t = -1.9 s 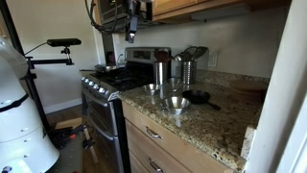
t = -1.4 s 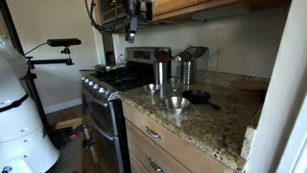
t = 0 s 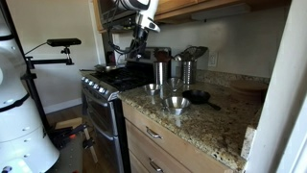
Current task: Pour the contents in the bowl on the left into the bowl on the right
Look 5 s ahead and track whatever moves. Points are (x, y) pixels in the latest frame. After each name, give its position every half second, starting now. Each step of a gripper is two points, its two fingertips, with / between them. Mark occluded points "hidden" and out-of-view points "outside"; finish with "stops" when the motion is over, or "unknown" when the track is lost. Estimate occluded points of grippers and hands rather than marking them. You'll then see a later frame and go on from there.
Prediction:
small steel bowl: (152, 89) (152, 89) (152, 89) (152, 89) (152, 89) (152, 89) (152, 89) (153, 89) (156, 89) (158, 88) (159, 88)
gripper: (137, 62)/(132, 59) (139, 68)/(133, 65) (145, 77)/(140, 73) (150, 84)/(146, 80) (154, 89)/(151, 84) (156, 93)/(153, 88) (158, 94)/(155, 89) (158, 95)/(156, 91) (158, 95)/(157, 94) (160, 92)/(159, 92) (161, 92)/(161, 91)

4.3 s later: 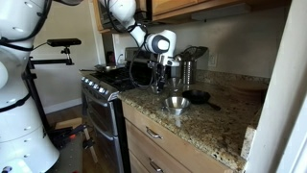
small steel bowl: (157, 88) (158, 88) (160, 88) (160, 87) (159, 84) (159, 80) (160, 78) (161, 81) (164, 84) (165, 86) (166, 87)
gripper: (159, 93)/(159, 92) (160, 92)/(160, 92) (162, 90)/(162, 90) (160, 88)/(160, 88) (159, 86)/(159, 86) (160, 79)/(160, 79) (159, 77)/(159, 77) (159, 80)/(160, 81) (161, 83)/(161, 83) (161, 85)/(162, 85) (160, 86)/(161, 86)

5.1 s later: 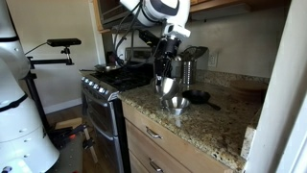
small steel bowl: (166, 87) (166, 85) (167, 83) (168, 87) (169, 85) (170, 85) (172, 86) (175, 85) (173, 85) (172, 83) (170, 82)
gripper: (160, 86)/(161, 86) (160, 83)/(161, 83) (162, 80)/(163, 81) (164, 84)/(164, 85) (165, 80)/(166, 81) (166, 80)/(167, 81) (168, 81)/(168, 82) (172, 80)/(172, 81) (172, 79)/(172, 80) (169, 77)/(170, 78) (167, 75)/(168, 76)

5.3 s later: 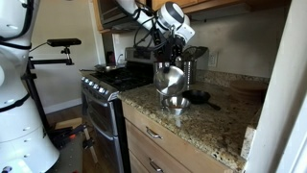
small steel bowl: (169, 81) (170, 79) (172, 78) (174, 77) (177, 76) (176, 77) (175, 77) (172, 76) (165, 74) (159, 73) (152, 76)
gripper: (167, 73)/(167, 74) (167, 71)/(167, 72) (169, 69)/(169, 71) (173, 68)/(173, 69) (175, 66)/(176, 67) (175, 66)/(175, 68) (175, 66)/(175, 68) (172, 66)/(173, 68) (166, 67)/(166, 68) (160, 67)/(160, 68) (151, 71)/(152, 72)

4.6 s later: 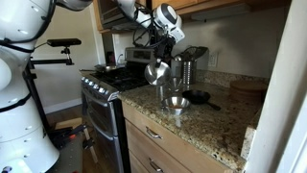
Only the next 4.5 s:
small steel bowl: (157, 73) (151, 76) (149, 80) (148, 84) (148, 87) (148, 89) (148, 91) (147, 94) stops
gripper: (158, 68)/(158, 69) (150, 72)/(150, 73) (148, 78)/(148, 79) (148, 84)/(148, 84) (147, 87)/(147, 87) (147, 91)/(147, 91) (146, 92)/(147, 92) (143, 95)/(146, 96) (142, 94)/(147, 94) (143, 88)/(148, 89)

